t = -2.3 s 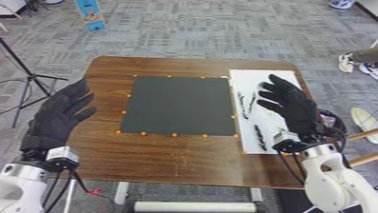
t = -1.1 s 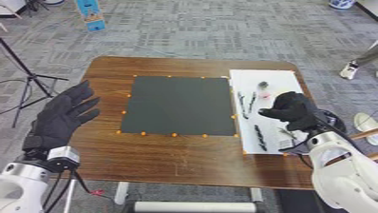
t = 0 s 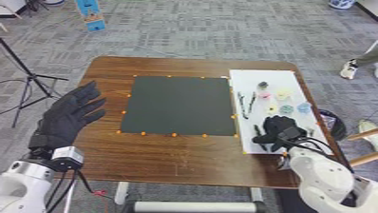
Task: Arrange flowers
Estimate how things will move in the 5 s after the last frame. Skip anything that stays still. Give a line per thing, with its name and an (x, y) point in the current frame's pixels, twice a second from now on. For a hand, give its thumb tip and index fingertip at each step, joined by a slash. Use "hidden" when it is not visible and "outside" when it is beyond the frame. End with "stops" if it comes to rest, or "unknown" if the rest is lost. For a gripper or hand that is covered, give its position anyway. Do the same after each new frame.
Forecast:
narrow green leafy stem: (260, 138) (260, 138) (260, 138) (261, 138) (261, 139) (261, 140) (261, 141) (257, 140) (247, 135) (229, 112) (195, 96)
left robot hand: (75, 98)/(94, 82) (75, 98)/(95, 82) (75, 98)/(95, 82) (75, 98)/(95, 82) (75, 98)/(95, 82) (75, 98)/(95, 82) (75, 98)/(95, 82) (75, 98)/(95, 82) (75, 98)/(95, 82) (72, 97)/(92, 82) (74, 88)/(94, 73)
right robot hand: (253, 140)/(265, 128) (253, 140)/(262, 129) (252, 139)/(259, 130) (253, 139)/(258, 131) (253, 141)/(261, 132) (254, 143)/(264, 133) (255, 144)/(263, 134) (252, 143)/(257, 134) (244, 137)/(247, 128) (226, 112)/(230, 104) (191, 95)/(195, 87)

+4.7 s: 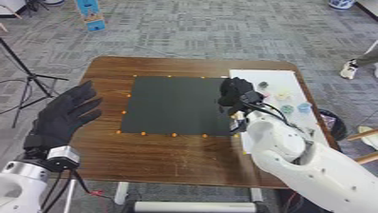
narrow green leafy stem: (222, 102) (177, 92) (159, 108) (154, 118) (147, 115) (141, 117) (138, 118) (132, 122) stops
left robot hand: (71, 97)/(92, 82) (75, 82)/(96, 67) (86, 70)/(109, 57) (105, 62)/(128, 50) (113, 61)/(136, 50) (115, 59)/(139, 48) (114, 58)/(137, 46) (106, 59)/(129, 47) (93, 65)/(117, 52) (98, 64)/(122, 51) (99, 64)/(123, 51)
right robot hand: (219, 102)/(223, 94) (172, 90)/(177, 82) (154, 108)/(159, 101) (148, 118)/(154, 110) (143, 115)/(148, 105) (136, 121)/(140, 110) (135, 121)/(141, 110) (134, 121)/(141, 110) (128, 123)/(129, 112) (125, 131)/(121, 123) (129, 135)/(124, 127)

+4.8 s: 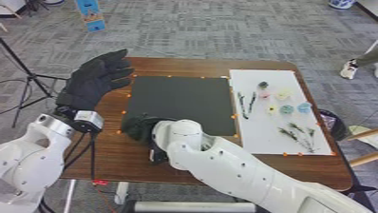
narrow green leafy stem: (132, 122) (133, 123) (135, 123) (140, 123) (144, 123) (147, 122) (150, 122) (155, 121) stops
left robot hand: (103, 62)/(126, 50) (94, 67)/(117, 53) (87, 69)/(111, 56) (86, 70)/(109, 57) (84, 71)/(108, 57) (83, 72)/(107, 58) stops
right robot hand: (128, 134)/(123, 126) (131, 136)/(125, 129) (136, 138)/(129, 131) (146, 139)/(133, 133) (155, 140)/(138, 135) (160, 139)/(140, 134) (163, 137)/(144, 133) (163, 135)/(150, 131) (163, 133)/(148, 123) (171, 129)/(154, 120) (173, 126)/(160, 122)

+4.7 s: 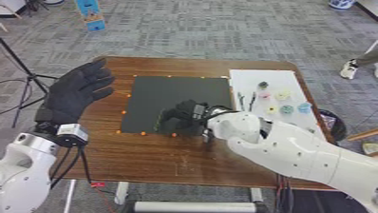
narrow green leafy stem: (159, 121) (157, 120) (155, 119) (154, 118) (155, 118) (155, 118) (154, 118) (152, 118) (149, 118) stops
right robot hand: (176, 127)/(161, 121) (172, 126)/(159, 122) (167, 125)/(158, 122) (166, 124)/(158, 123) (176, 125)/(163, 125) (181, 129)/(170, 129) (179, 133)/(170, 131) (170, 136)/(159, 130) (161, 140)/(151, 130) (156, 142)/(145, 133) (165, 132)/(161, 125)

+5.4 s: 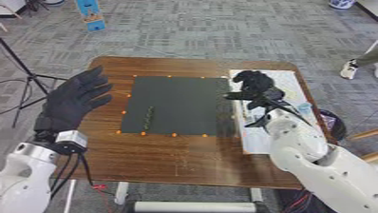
branched green sprig: hidden hidden (298, 137) (297, 137) (297, 136) (297, 127) (264, 100) (216, 97) (184, 109) (173, 111) (169, 113)
left robot hand: (79, 82)/(101, 67) (79, 83)/(102, 69) (80, 85)/(102, 71) (80, 86)/(102, 72) (79, 86)/(102, 73) (78, 87)/(101, 73) (79, 87)/(102, 74) (79, 82)/(101, 68) (79, 76)/(102, 62) (83, 76)/(106, 62) (84, 74)/(107, 60)
right robot hand: (224, 96)/(233, 80) (254, 114)/(269, 102) (284, 131)/(304, 123) (296, 142)/(315, 135) (298, 146)/(310, 140) (298, 137)/(306, 131) (265, 111)/(273, 105) (217, 106)/(223, 99) (184, 116)/(190, 109) (174, 118)/(180, 111) (170, 118)/(179, 111)

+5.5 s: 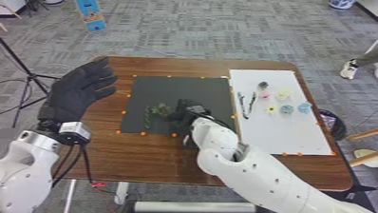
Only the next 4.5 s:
branched green sprig: (165, 114) (166, 117) (166, 119) (166, 119) (166, 119) (166, 119) (168, 119) stops
right robot hand: (165, 118)/(177, 111) (168, 120)/(178, 112) (169, 123)/(174, 113) (168, 126)/(163, 115) (166, 128)/(156, 118) (162, 128)/(154, 122) (167, 125)/(159, 117) (165, 124)/(159, 115) (163, 126)/(155, 119) (159, 131)/(151, 125)

